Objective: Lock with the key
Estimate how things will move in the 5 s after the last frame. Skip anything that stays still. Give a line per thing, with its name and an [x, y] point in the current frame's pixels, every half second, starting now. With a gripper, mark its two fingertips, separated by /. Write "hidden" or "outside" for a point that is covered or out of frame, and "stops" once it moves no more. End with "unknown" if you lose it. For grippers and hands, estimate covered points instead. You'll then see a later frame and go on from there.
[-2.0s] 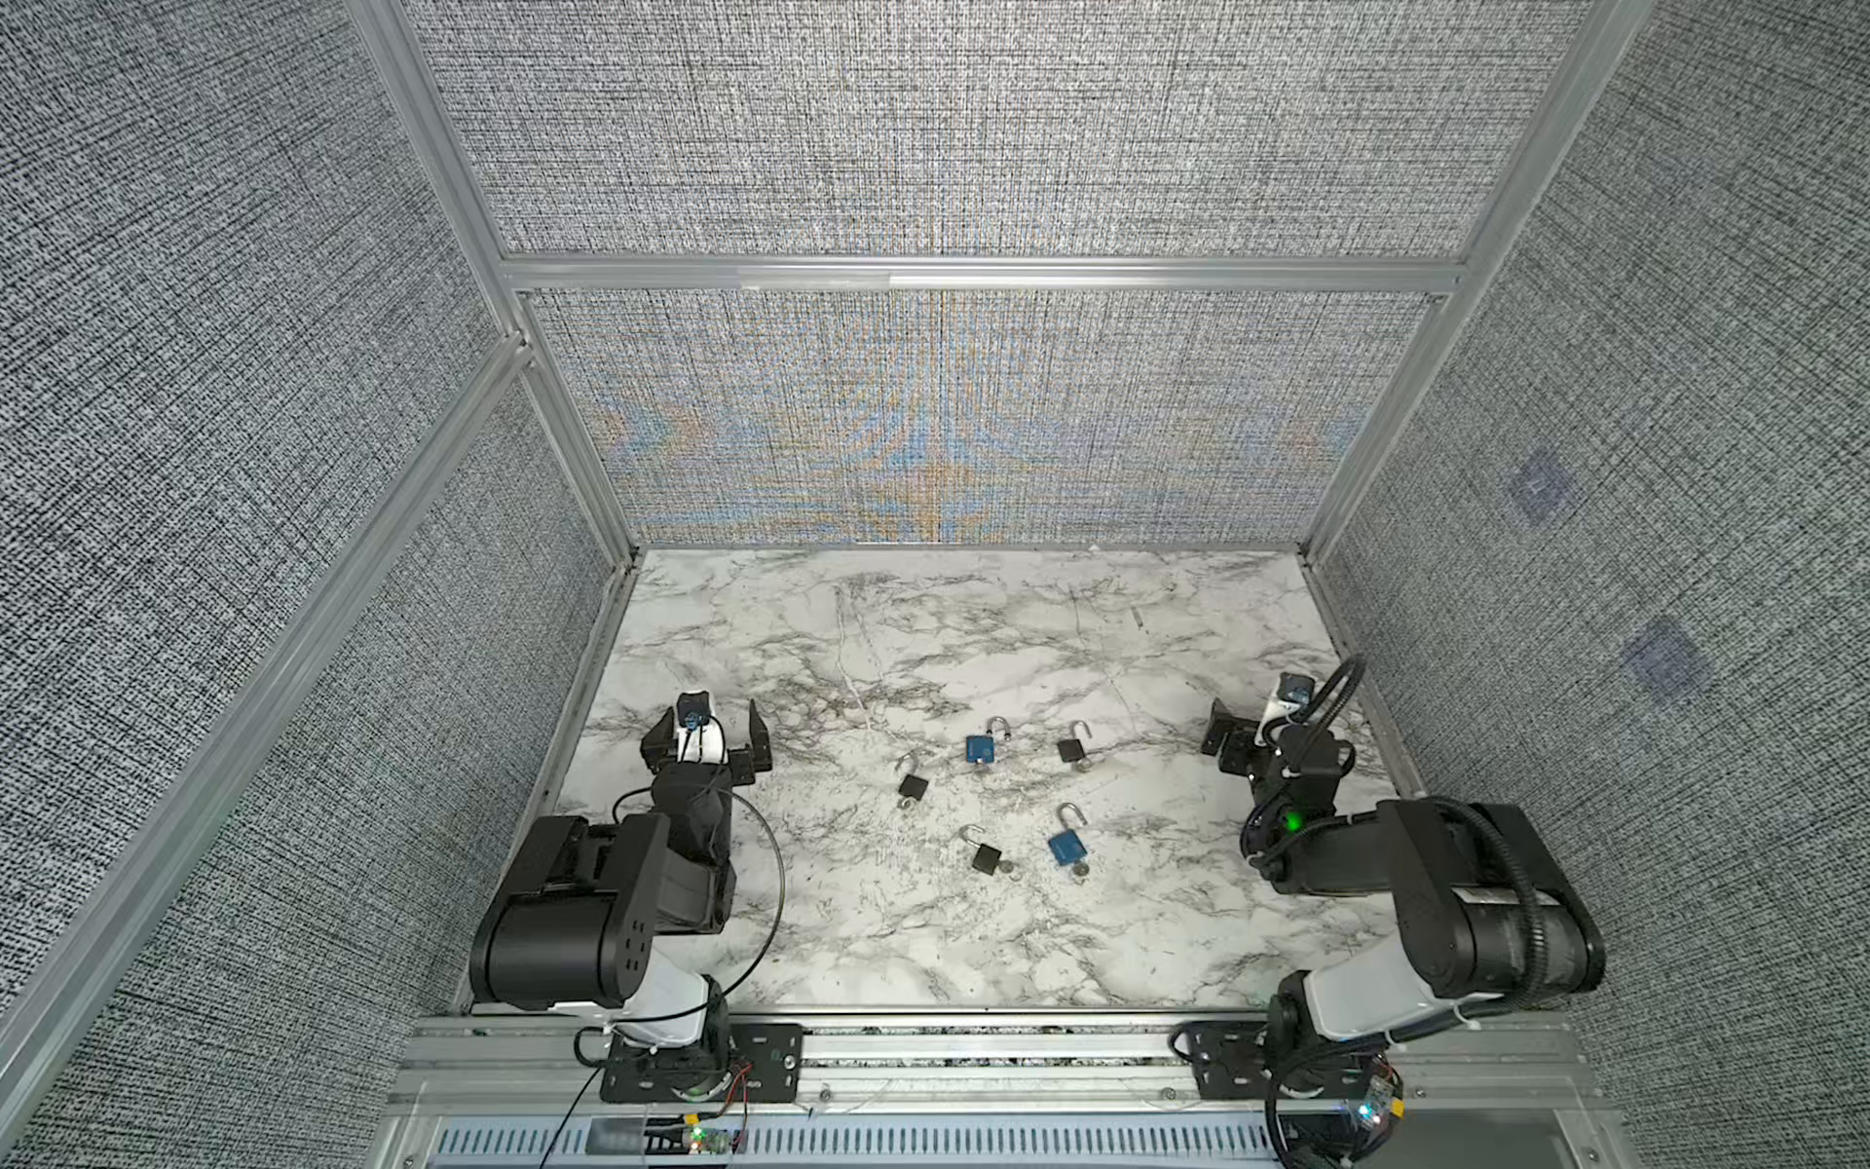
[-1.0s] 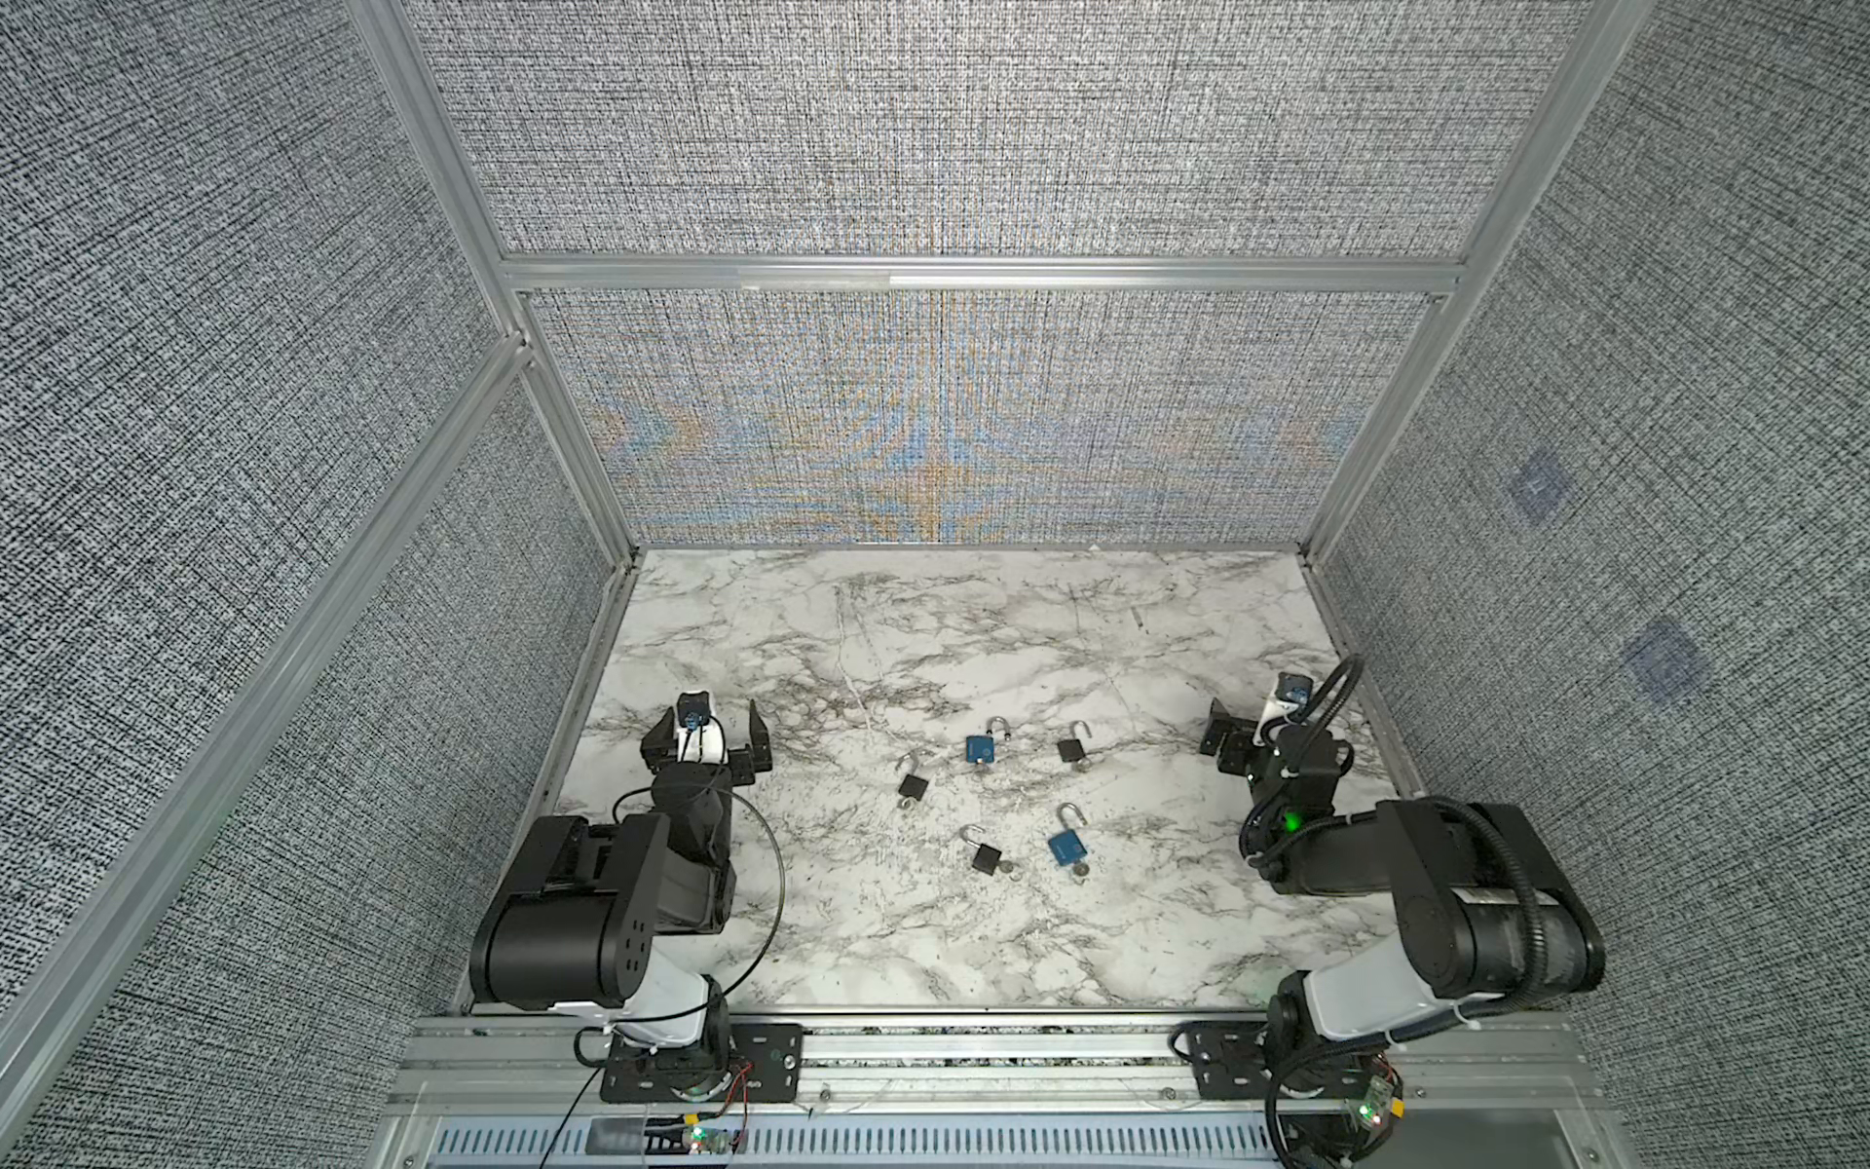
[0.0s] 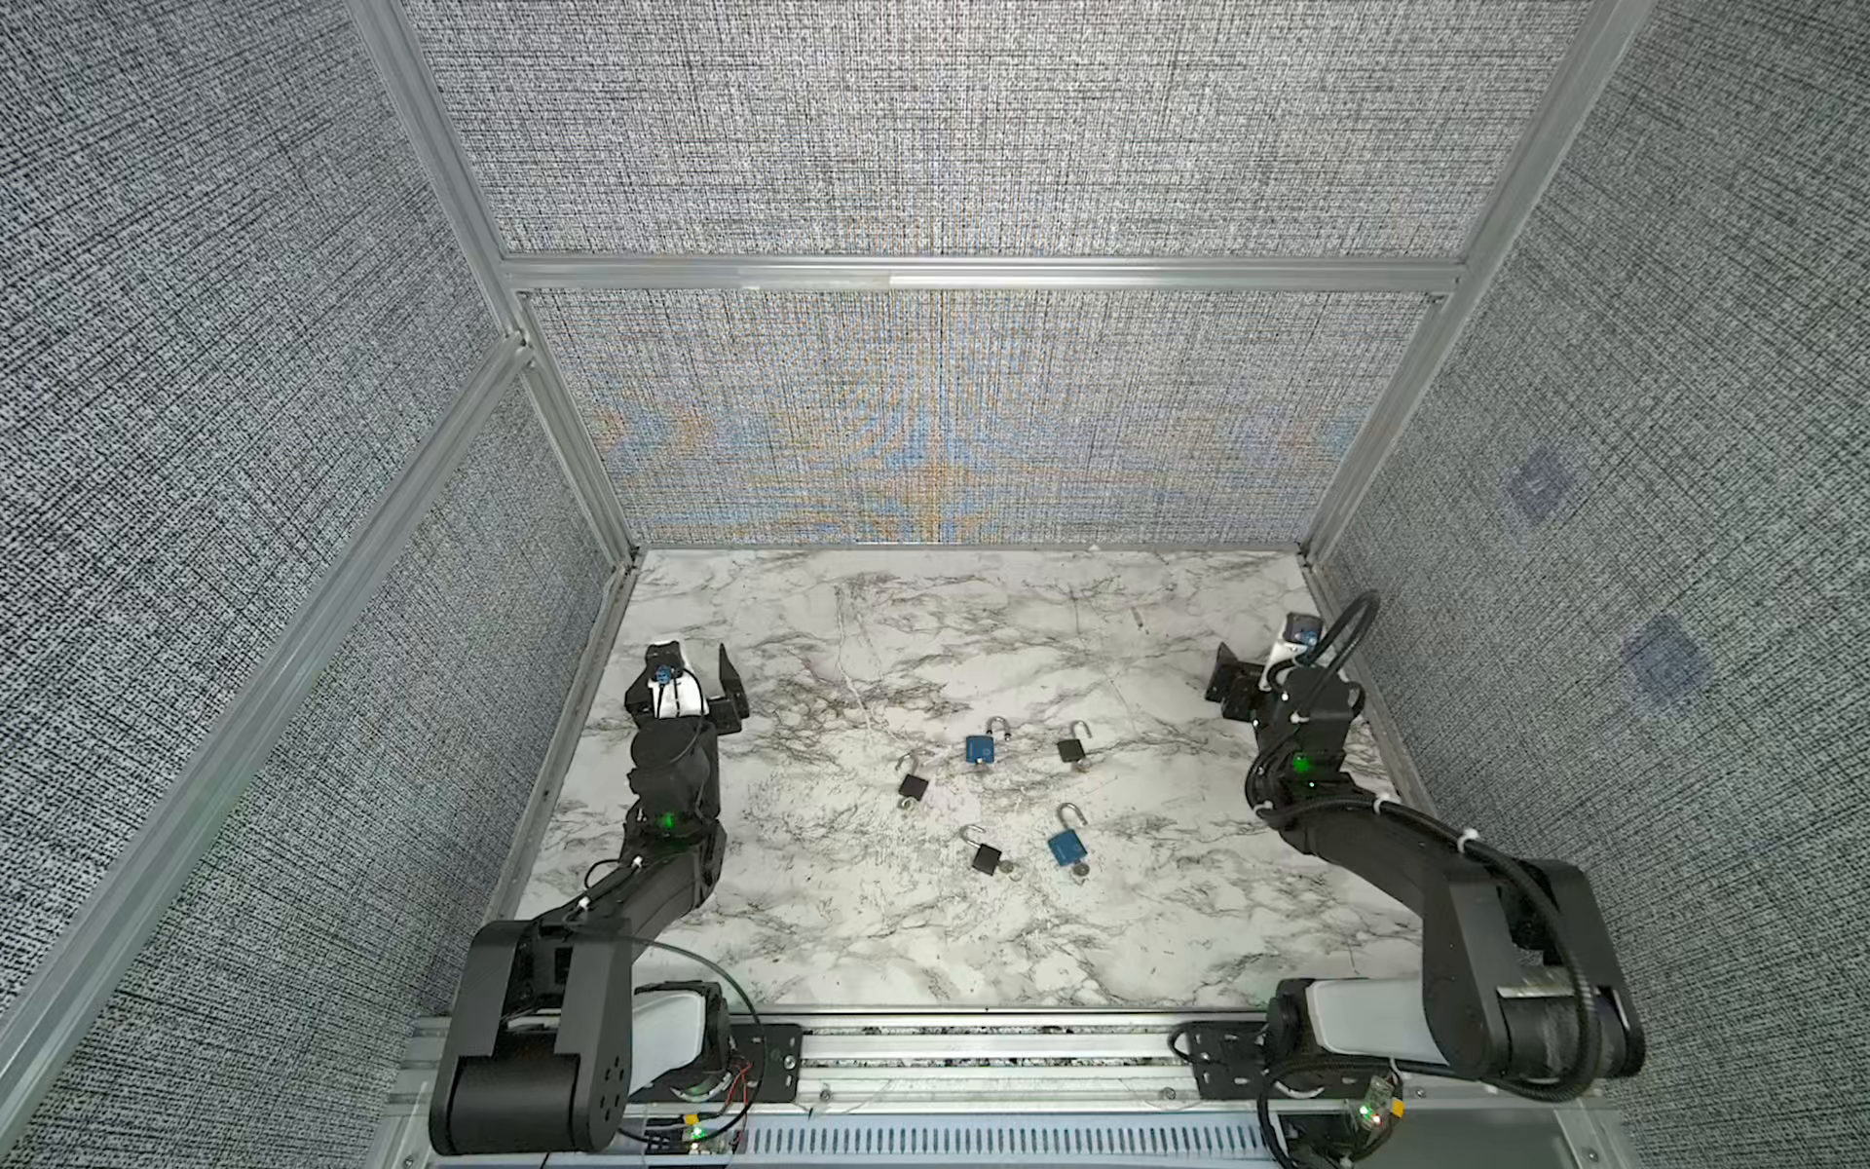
robot's left gripper: [660, 659]/[719, 649] [735, 615]/[773, 610] [808, 633]/[842, 630] [821, 640]/[854, 637] [824, 645]/[856, 642] [824, 648]/[856, 645] [825, 652]/[857, 649] [825, 652]/[857, 649] [825, 652]/[857, 649] [839, 648]/[866, 646] [905, 652]/[925, 651]
robot's right gripper: [1226, 648]/[1295, 660] [1166, 626]/[1230, 635] [1090, 662]/[1146, 666] [1068, 695]/[1115, 698] [1064, 724]/[1101, 726] [1059, 738]/[1088, 738] [1060, 746]/[1086, 746] [1060, 751]/[1087, 750] [1065, 751]/[1084, 750] [1066, 738]/[1084, 737] [1054, 718]/[1073, 716]

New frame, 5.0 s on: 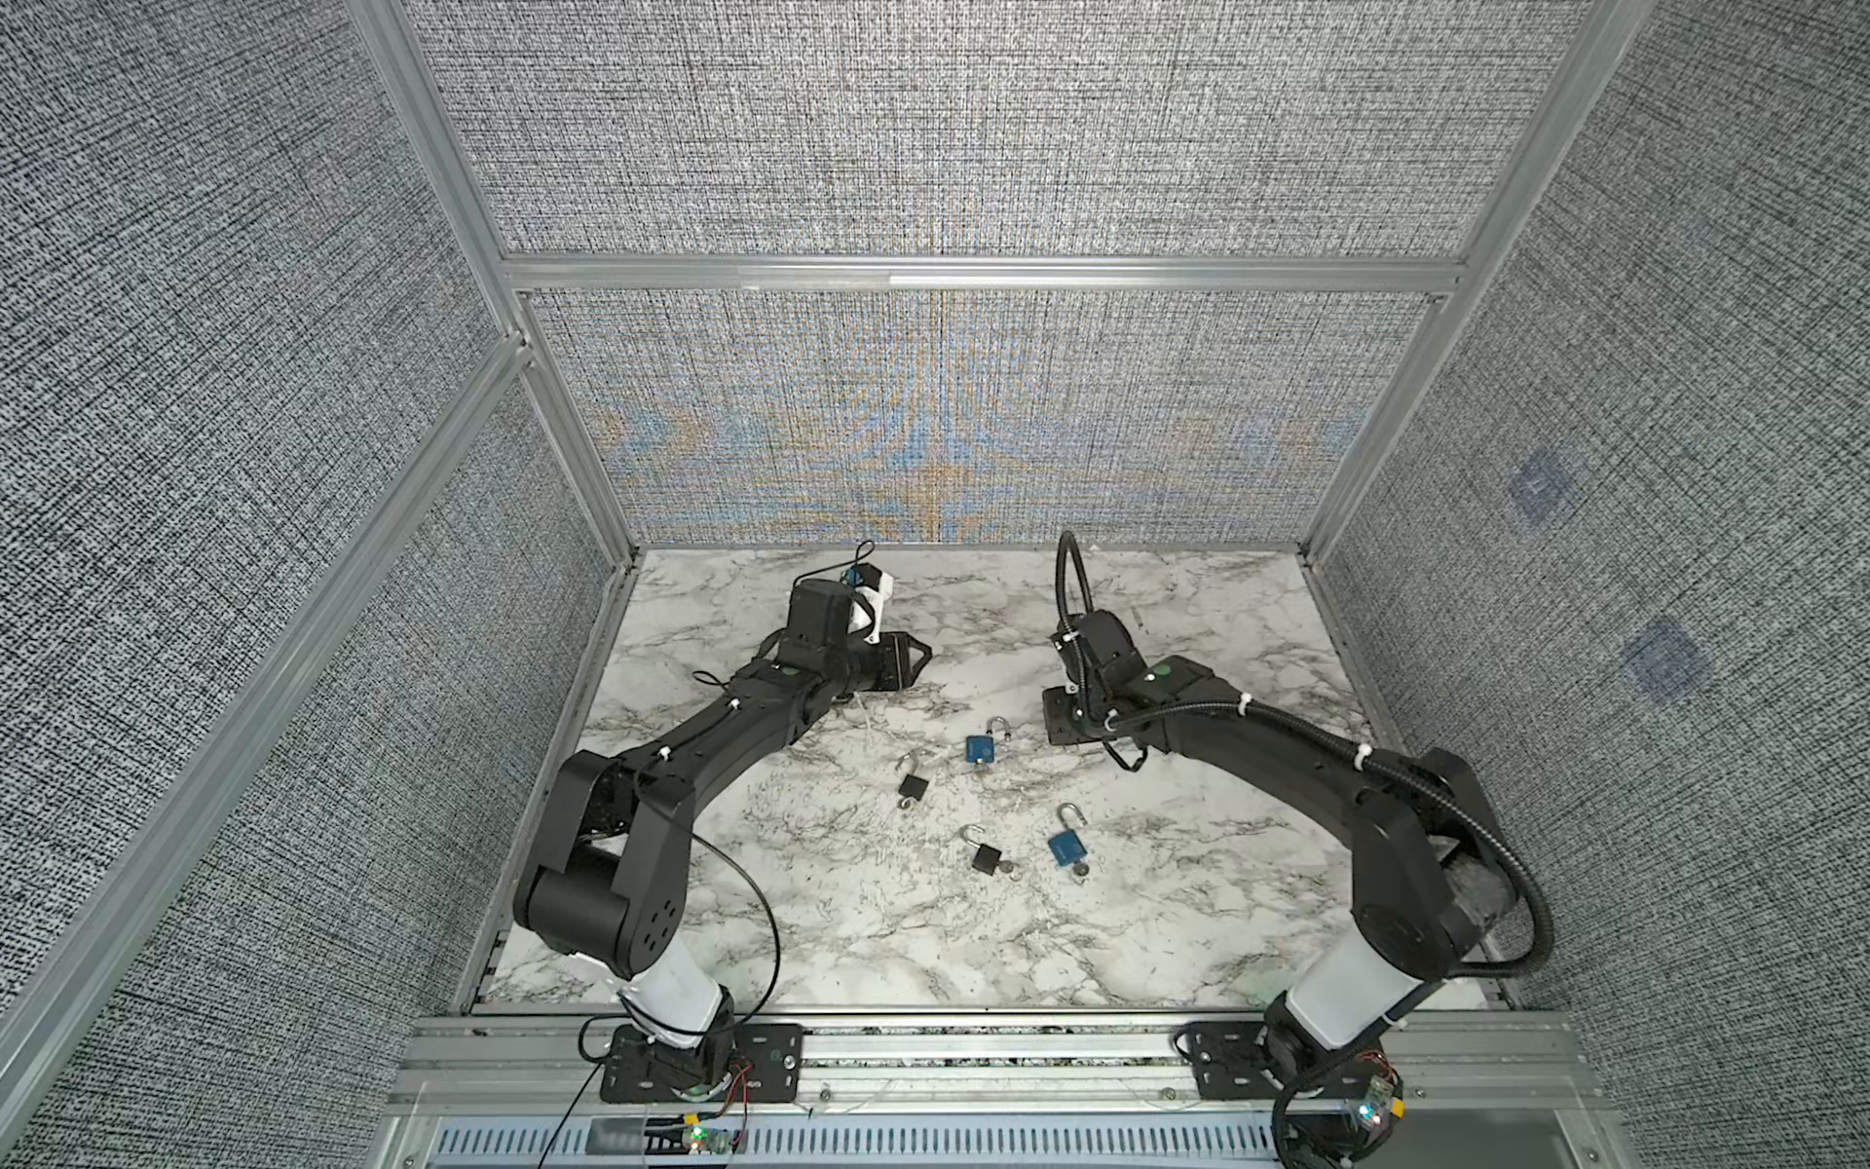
robot's left gripper: [911, 653]/[930, 652] [992, 676]/[1006, 674] [1028, 689]/[1041, 687] [1047, 697]/[1057, 695] [1058, 703]/[1064, 702] [1065, 707]/[1067, 707] [1067, 708]/[1067, 708] [1062, 699]/[1063, 699] [1061, 677]/[1061, 677] [1052, 664]/[1052, 664] [1047, 662]/[1047, 661]

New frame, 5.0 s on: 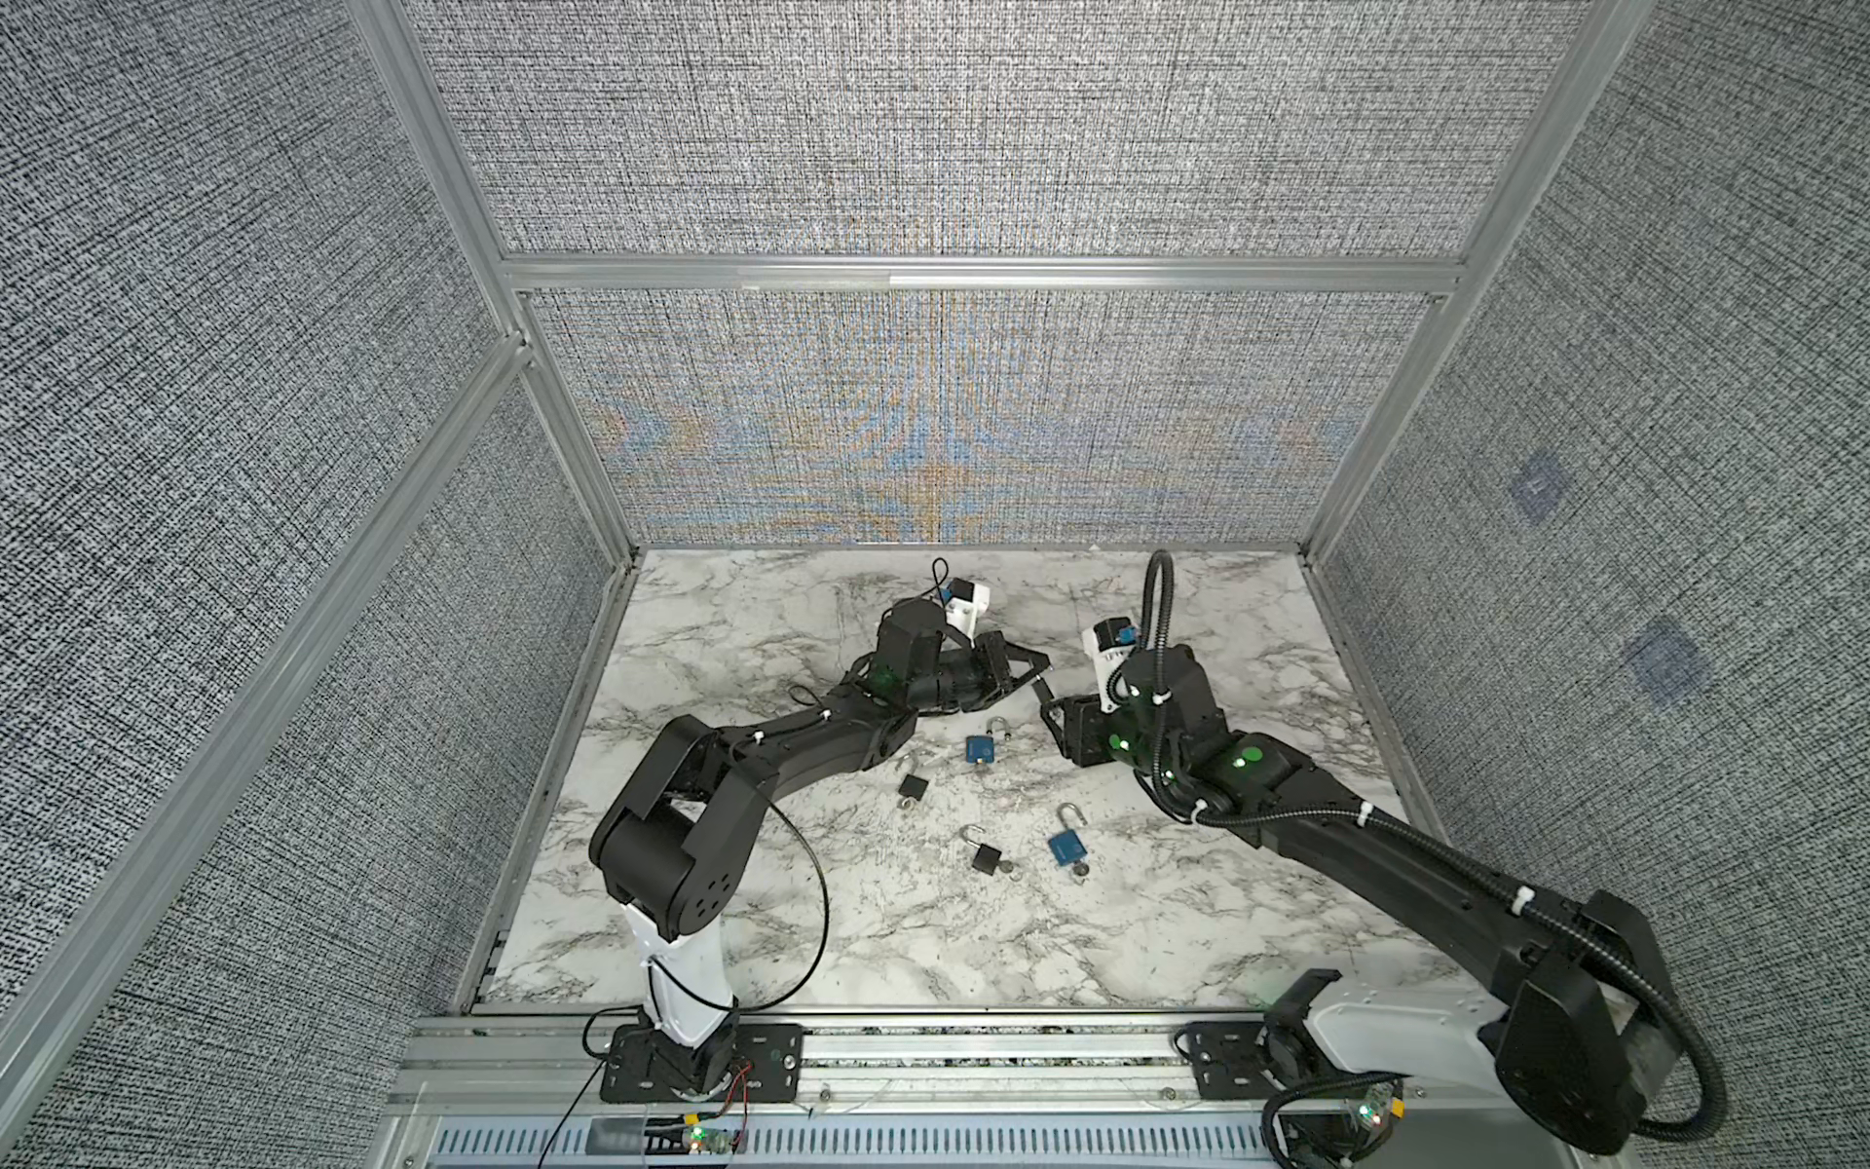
robot's left gripper: [1047, 661]/[1047, 661] [1051, 660]/[1051, 659] [1053, 657]/[1054, 657] [1054, 657]/[1054, 656] [1020, 643]/[1036, 629] [993, 620]/[1014, 620] [1009, 638]/[1026, 643] [1023, 656]/[1032, 660] [1022, 666]/[1028, 668] stops
robot's right gripper: [1043, 710]/[1077, 705] [1041, 692]/[1059, 690] [1041, 688]/[1053, 686] [1043, 688]/[1047, 688] [1060, 682]/[1064, 681] [1052, 696]/[1054, 695] [1040, 712]/[1042, 712] stops

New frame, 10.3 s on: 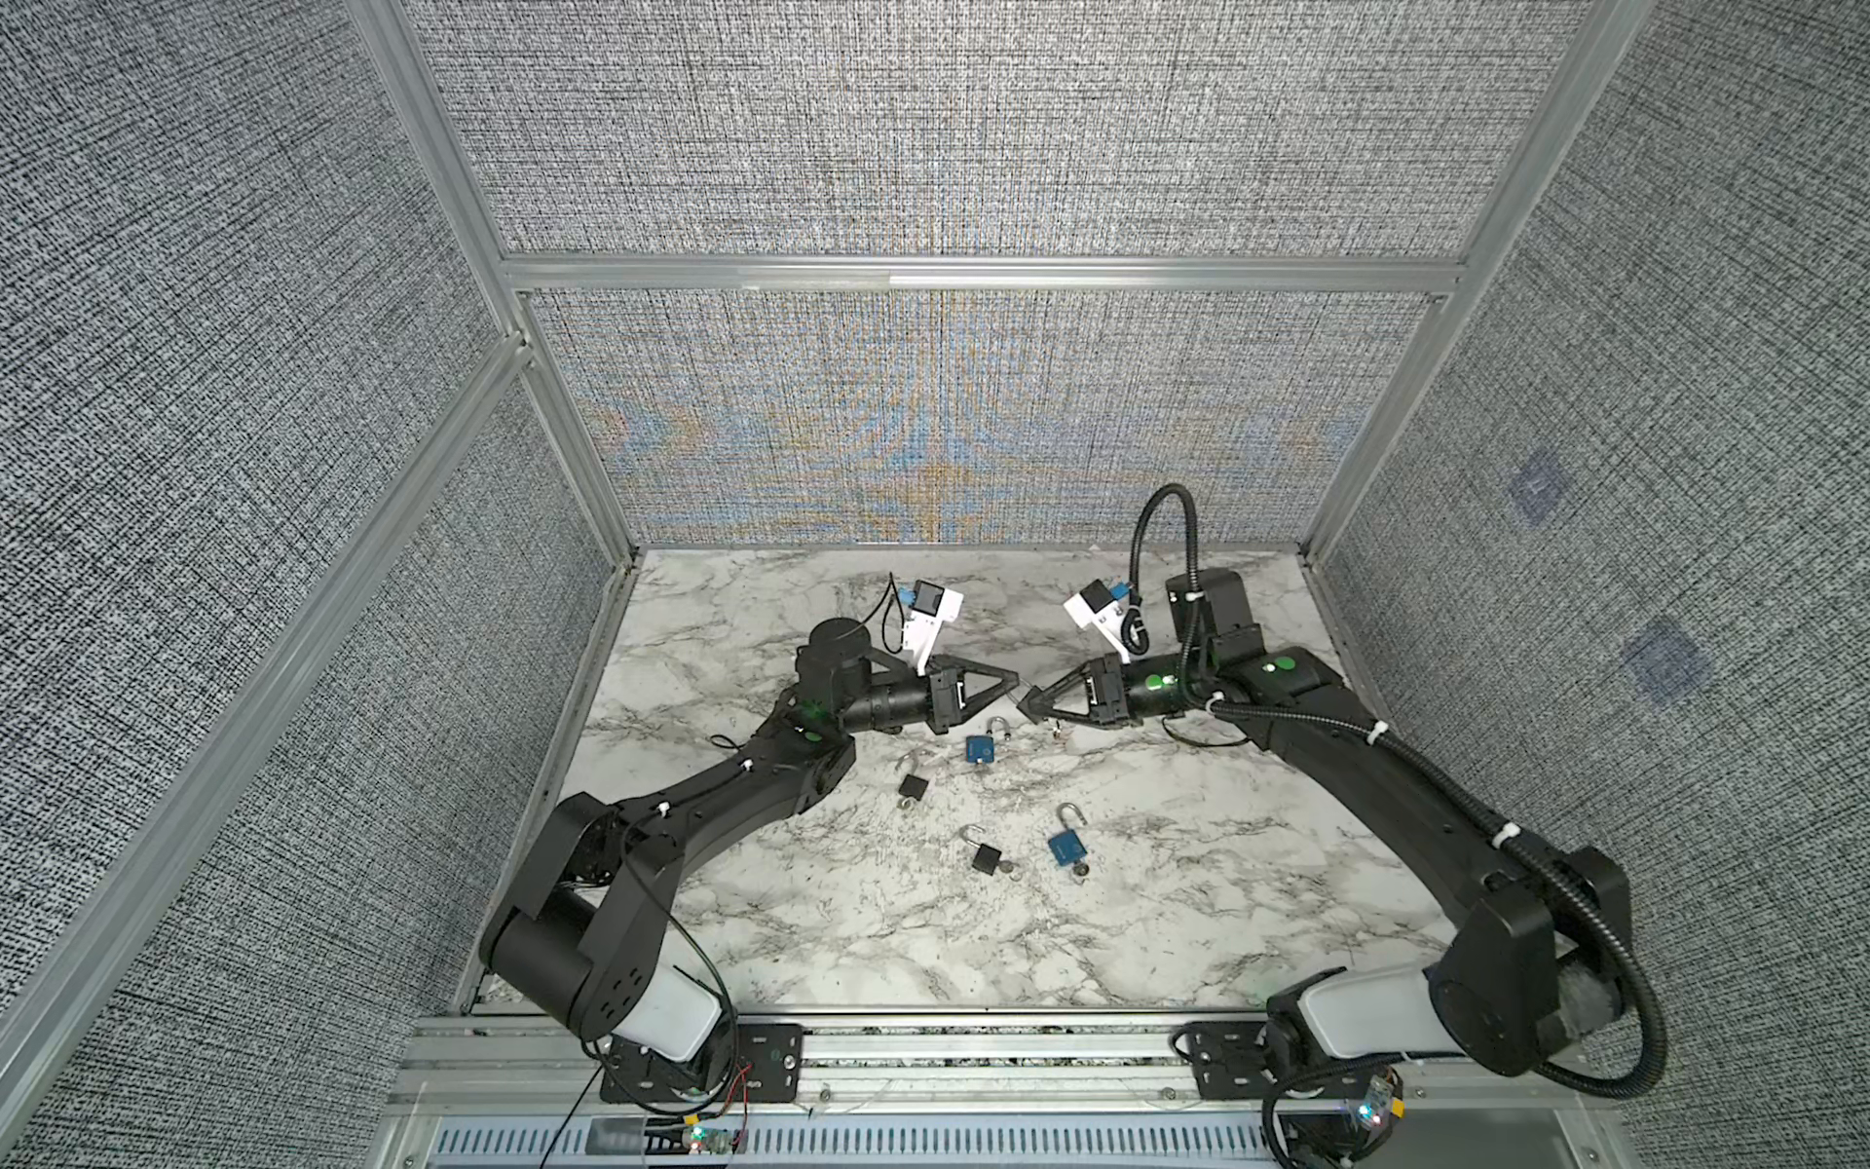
black padlock: [1028, 696] [1028, 696] [1023, 693] [1017, 690] [1017, 690] [1017, 693] [1014, 684] [1011, 675] [1008, 666] stops
small silver key: [1052, 722] [1052, 719] [1045, 716] [1037, 713] [1037, 713] [1037, 713] [1034, 705] [1031, 698] stops
robot's left gripper: [1018, 685]/[1018, 685] [1020, 687]/[1021, 687] [1010, 680]/[1013, 682] [1009, 675]/[1012, 677] [1012, 677]/[1012, 677] [1011, 679]/[1011, 679] [1006, 666]/[1006, 666] [1000, 654]/[1000, 654] stops

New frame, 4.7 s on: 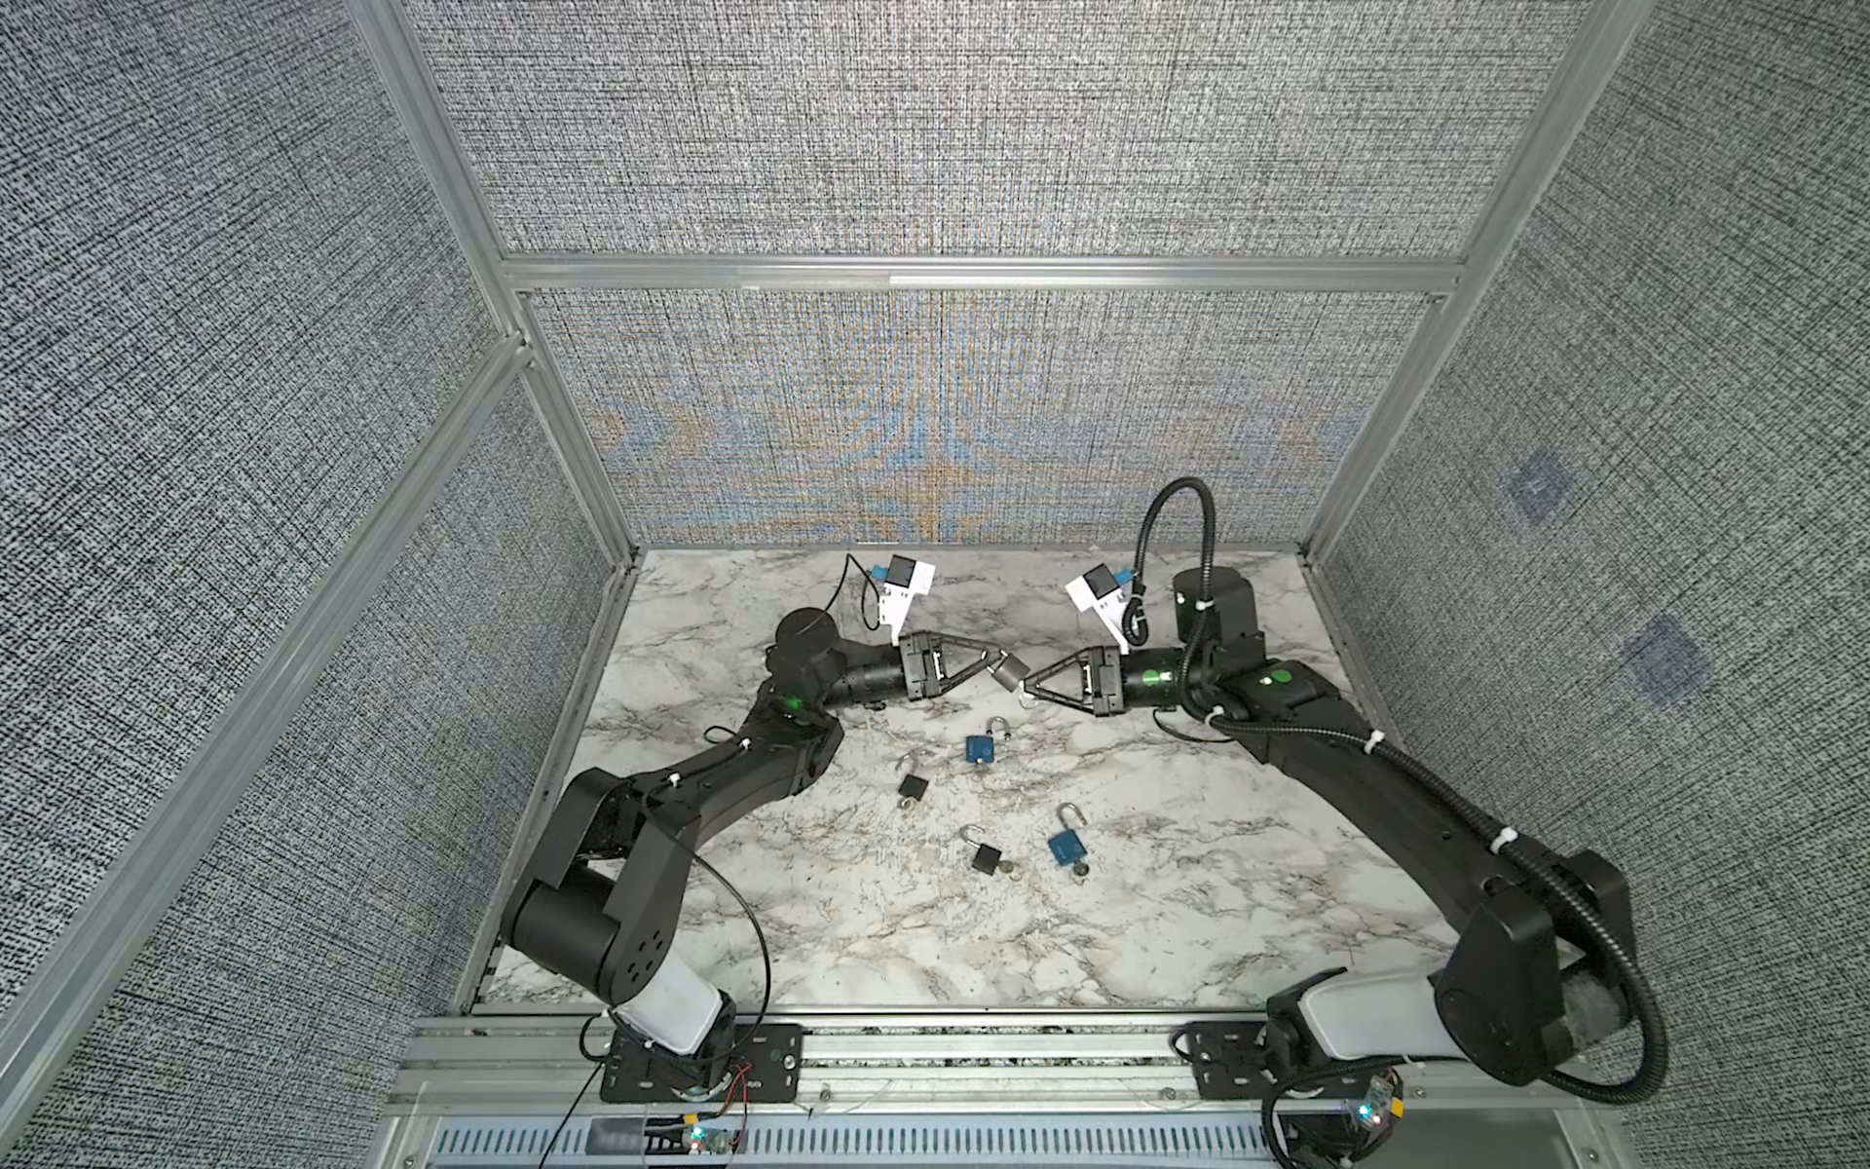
black padlock: [1005, 666] [996, 658] [1007, 653] [1079, 674] [1116, 696] [1110, 720] stops
small silver key: [1028, 690] [1023, 690] [1069, 677] [1150, 658] [1172, 675] [1165, 684] [1163, 684] [1170, 674] [1147, 680] [1118, 689] [1111, 709]
robot's left gripper: [999, 652]/[999, 652] [988, 642]/[988, 642] [997, 637]/[998, 637] [1079, 655]/[1079, 655] [1119, 680]/[1120, 680] [1112, 706]/[1112, 706] [1106, 714]/[1108, 714] [1073, 702]/[1089, 700] [1034, 647]/[1050, 645] [989, 632]/[1004, 630] [980, 637]/[995, 635]
robot's right gripper: [1025, 686]/[1025, 686] [1030, 696]/[1030, 696] [1077, 680]/[1077, 680] [1160, 654]/[1161, 654] [1175, 673]/[1175, 673] [1170, 683]/[1170, 683] [1166, 684]/[1166, 684] [1172, 676]/[1172, 676] [1151, 679]/[1151, 679] [1120, 687]/[1120, 687] [1112, 709]/[1112, 709]

